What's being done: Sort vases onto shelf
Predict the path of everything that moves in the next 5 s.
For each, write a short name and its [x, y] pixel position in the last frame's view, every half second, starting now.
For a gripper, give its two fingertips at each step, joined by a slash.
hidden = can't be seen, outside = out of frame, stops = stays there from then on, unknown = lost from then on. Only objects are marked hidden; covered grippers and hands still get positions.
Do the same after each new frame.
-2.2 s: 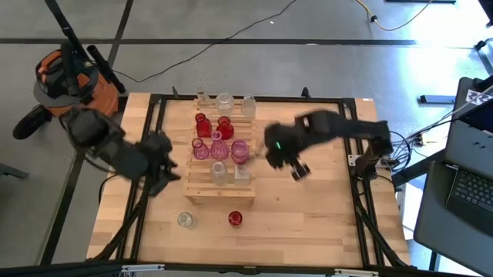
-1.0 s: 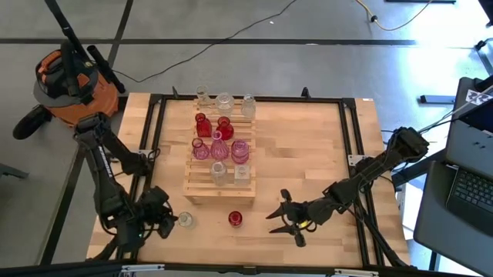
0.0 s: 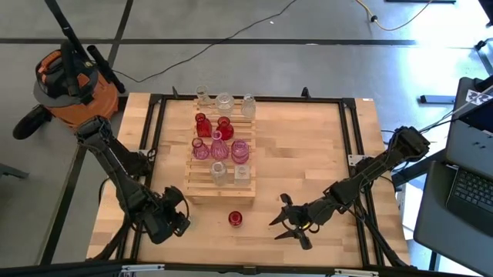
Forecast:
clear glass vase: [186, 220] [182, 219] [176, 213] [169, 186] [186, 173] [192, 174] [195, 174] stops
robot's left gripper: [176, 214]/[184, 220] [181, 218]/[182, 219] [176, 217]/[176, 217] [167, 182]/[167, 183] [181, 167]/[181, 167] [189, 170]/[189, 170] [190, 166]/[192, 168] [191, 162]/[194, 167] [189, 159]/[192, 164] [178, 171]/[181, 175] [169, 219]/[171, 227]
robot's right gripper: [274, 237]/[270, 227] [274, 237]/[271, 227] [274, 236]/[270, 226] [272, 234]/[268, 224] [271, 233]/[268, 223] [270, 231]/[267, 222] [270, 230]/[267, 220] [268, 227]/[265, 218] [267, 226]/[264, 217] [272, 233]/[268, 224] [265, 225]/[262, 215]

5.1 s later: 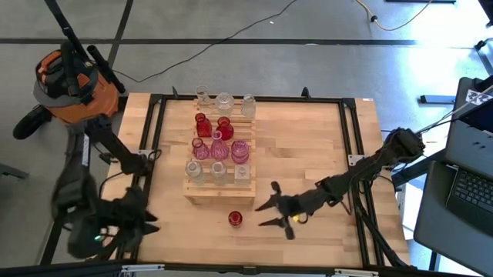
red glass vase: [235, 219] [235, 219] [235, 219] [233, 217] [238, 224] [241, 228] hidden [272, 185] [277, 141] [273, 138] [258, 130]
robot's left gripper: [160, 220]/[162, 228] [144, 226]/[145, 233] [144, 233]/[144, 241] [144, 232]/[144, 240] [146, 228]/[146, 236] [151, 218]/[153, 225] [170, 188]/[175, 193] [179, 190]/[183, 195] [178, 191]/[183, 196] stops
robot's right gripper: [260, 224]/[257, 214] [228, 225]/[230, 215] [232, 219]/[237, 210] [226, 218]/[231, 209] [224, 225]/[226, 220] [242, 229]/[244, 223] [272, 214]/[274, 208] [265, 184]/[269, 179] [270, 141]/[273, 136] [267, 135]/[269, 130] [252, 123]/[254, 117]

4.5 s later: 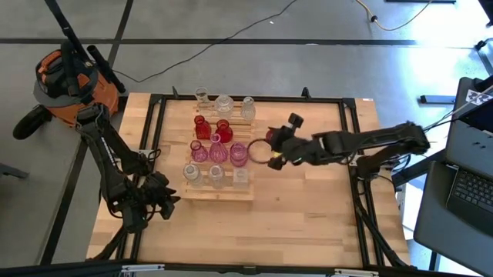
red glass vase: [273, 138] [258, 130] [249, 130] stops
robot's left gripper: [177, 193]/[181, 198] [176, 194]/[180, 198] [176, 194]/[180, 198] [176, 194]/[180, 198] [176, 194]/[180, 199] [173, 194]/[178, 199] [169, 166]/[172, 170] [165, 145]/[169, 148] [163, 118]/[164, 120] [165, 113]/[164, 116] [170, 127]/[169, 128]
robot's right gripper: [267, 135]/[269, 130] [252, 123]/[254, 117] [243, 125]/[244, 120] [238, 127]/[240, 121] [237, 126]/[239, 115] [239, 119]/[239, 105] [281, 131]/[281, 122] [290, 137]/[291, 130] [290, 135]/[291, 129] [300, 133]/[301, 127] [305, 129]/[307, 125]

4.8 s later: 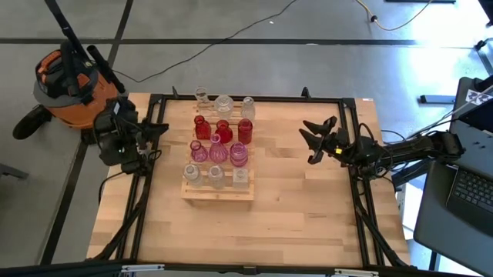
robot's left gripper: [169, 125]/[169, 127] [169, 127]/[169, 128] [171, 135]/[171, 136] [171, 137]/[172, 139] [172, 147]/[172, 149] [172, 143]/[172, 145] [173, 141]/[172, 145] [171, 149]/[169, 155] [181, 158]/[180, 160] [185, 134]/[185, 135] [188, 136]/[189, 136]
robot's right gripper: [300, 129]/[303, 124] [308, 131]/[310, 127] [295, 149]/[296, 144] [301, 157]/[303, 152] [305, 152]/[306, 147] stops

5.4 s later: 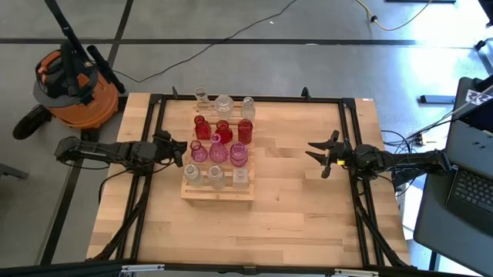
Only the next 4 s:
robot's left gripper: [193, 143]/[193, 143] [196, 157]/[196, 157] stops

